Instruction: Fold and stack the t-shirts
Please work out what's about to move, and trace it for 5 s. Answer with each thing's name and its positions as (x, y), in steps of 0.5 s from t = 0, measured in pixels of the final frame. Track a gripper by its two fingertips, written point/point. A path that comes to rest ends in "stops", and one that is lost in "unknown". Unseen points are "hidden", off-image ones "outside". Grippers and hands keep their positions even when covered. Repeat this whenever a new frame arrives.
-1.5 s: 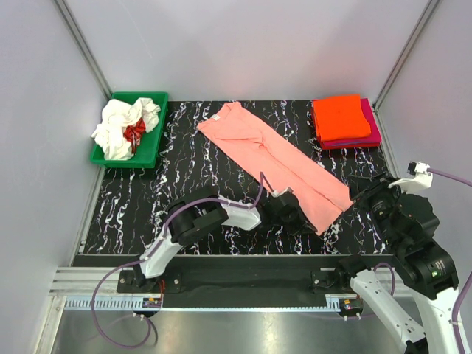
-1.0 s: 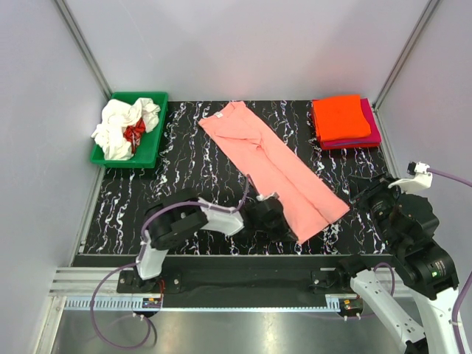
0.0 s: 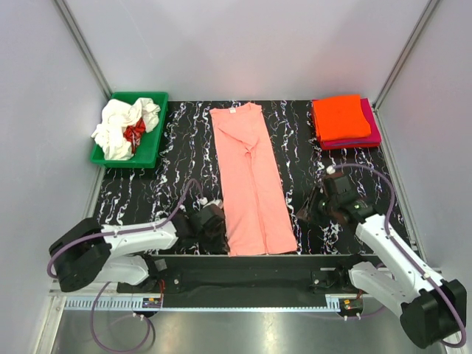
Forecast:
salmon pink t-shirt: (251, 179) (248, 180) (246, 180) (246, 180) (246, 180) (246, 180) (246, 179) (243, 167) (243, 155) (242, 151) (242, 148)
robot's left gripper: (229, 250)/(229, 250) (218, 245)/(218, 245) (216, 246)/(216, 246) (217, 247)/(217, 247) (214, 250)/(218, 249) (218, 253)/(218, 253) (221, 249)/(221, 249) (222, 207)/(222, 207) (222, 165)/(222, 165) (216, 155)/(216, 155) (215, 150)/(215, 150)
robot's right gripper: (297, 216)/(303, 218) (280, 237)/(287, 240) (276, 240)/(283, 243) (279, 244)/(285, 247) (279, 245)/(284, 247) (281, 248)/(281, 248) (285, 238)/(285, 238) (266, 197)/(266, 197) (269, 163)/(269, 163) (268, 153)/(268, 153) (269, 141)/(269, 141)

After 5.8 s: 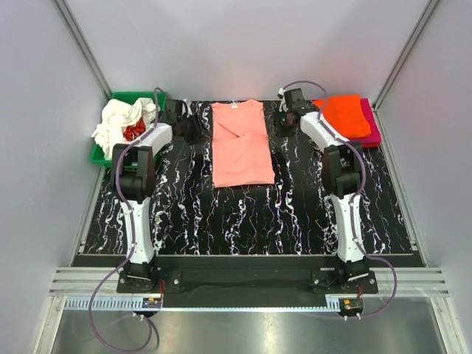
salmon pink t-shirt: (241, 145) (241, 145) (241, 146) (241, 146) (241, 147) (245, 157) (251, 171) stops
robot's left gripper: (206, 141)/(212, 137) (222, 162)/(228, 160) (217, 182)/(223, 181) (212, 179)/(219, 178) (214, 190)/(217, 189) (215, 203)/(215, 203) (212, 209)/(217, 208) (231, 169)/(233, 169) (228, 159)/(230, 158) (221, 157)/(225, 156) (213, 205)/(221, 205)
robot's right gripper: (270, 137)/(277, 137) (266, 160)/(273, 161) (271, 182)/(274, 182) (270, 179)/(278, 180) (271, 186)/(275, 186) (281, 201)/(281, 201) (285, 219)/(290, 220) (257, 206)/(257, 206) (256, 214)/(256, 214) (260, 215)/(260, 215) (264, 207)/(271, 209)

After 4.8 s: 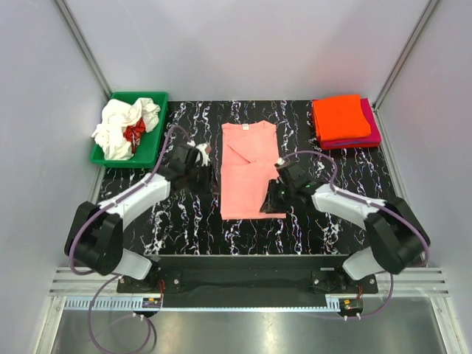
salmon pink t-shirt: (251, 171) (251, 171) (251, 171) (253, 173) (255, 179) (255, 185) (255, 185) (257, 186) (257, 174) (254, 164) (254, 159)
robot's left gripper: (214, 192)/(220, 192) (217, 217)/(225, 216) (222, 219)/(225, 219) (223, 219)/(223, 219) (223, 226)/(223, 226) (223, 232)/(223, 232) (223, 232)/(223, 232) (227, 217)/(227, 217) (226, 173)/(226, 173) (233, 134)/(233, 134) (231, 130)/(233, 128)
robot's right gripper: (261, 210)/(266, 211) (283, 212)/(290, 215) (282, 212)/(288, 214) (286, 216)/(286, 216) (290, 225)/(290, 225) (285, 231)/(290, 234) (286, 234)/(286, 234) (293, 225)/(293, 225) (294, 179)/(294, 179) (285, 145)/(285, 145) (290, 142)/(294, 144)

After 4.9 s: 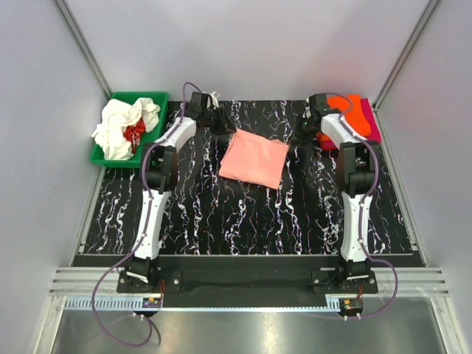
robot's left gripper: (233, 131)/(235, 130) (218, 139)/(223, 137) (223, 166)/(229, 166) (222, 178)/(222, 178) (216, 182)/(220, 180) (238, 136)/(240, 136) (227, 134)/(231, 133) (215, 136)/(222, 134) (222, 177)/(229, 176) (223, 176)/(224, 176) (211, 161)/(216, 160)
robot's right gripper: (289, 144)/(292, 145) (284, 147)/(292, 150) (276, 176)/(284, 179) (278, 183)/(278, 183) (280, 181)/(285, 183) (282, 159)/(286, 160) (280, 149)/(284, 150) (278, 145)/(285, 147) (273, 142)/(281, 144) stops

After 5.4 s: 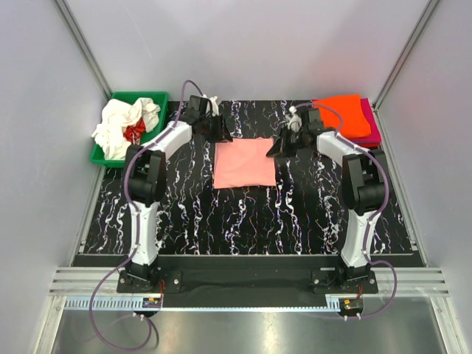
robot's left gripper: (227, 141)/(231, 140) (224, 143)/(228, 142) (224, 141)/(229, 140) (218, 131)/(223, 129) (216, 164)/(221, 163) (213, 163)/(219, 161) (209, 163)/(216, 163) (208, 177)/(214, 176) (210, 177)/(217, 176) (214, 177)/(214, 177) (213, 180)/(213, 180)
robot's right gripper: (268, 156)/(268, 156) (269, 175)/(269, 175) (247, 172)/(247, 172) (251, 163)/(255, 164) (268, 139)/(278, 143) (266, 141)/(276, 144) (265, 142)/(274, 144) (266, 145)/(270, 146) stops

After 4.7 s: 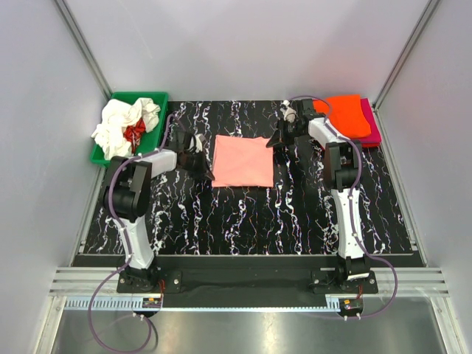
salmon pink t-shirt: (243, 161) (243, 163) (260, 151) (288, 135) (313, 123) (330, 117) (333, 118) (337, 118) (340, 117) (343, 113) (344, 111)
robot's left gripper: (214, 179)/(214, 179) (209, 182)/(213, 180) (201, 159)/(207, 158) (207, 172)/(212, 171) (209, 171)/(214, 171) (210, 170)/(215, 170) (210, 171)/(215, 170) (209, 172)/(215, 171) (204, 169)/(210, 168) stops
robot's right gripper: (268, 148)/(268, 148) (267, 148)/(267, 148) (277, 131)/(277, 131) (296, 122)/(296, 122) (322, 100)/(323, 100) (343, 93)/(344, 92) (355, 92)/(355, 92) (358, 91)/(358, 91) (366, 92)/(366, 92) (371, 83)/(371, 83) (367, 88)/(367, 88)

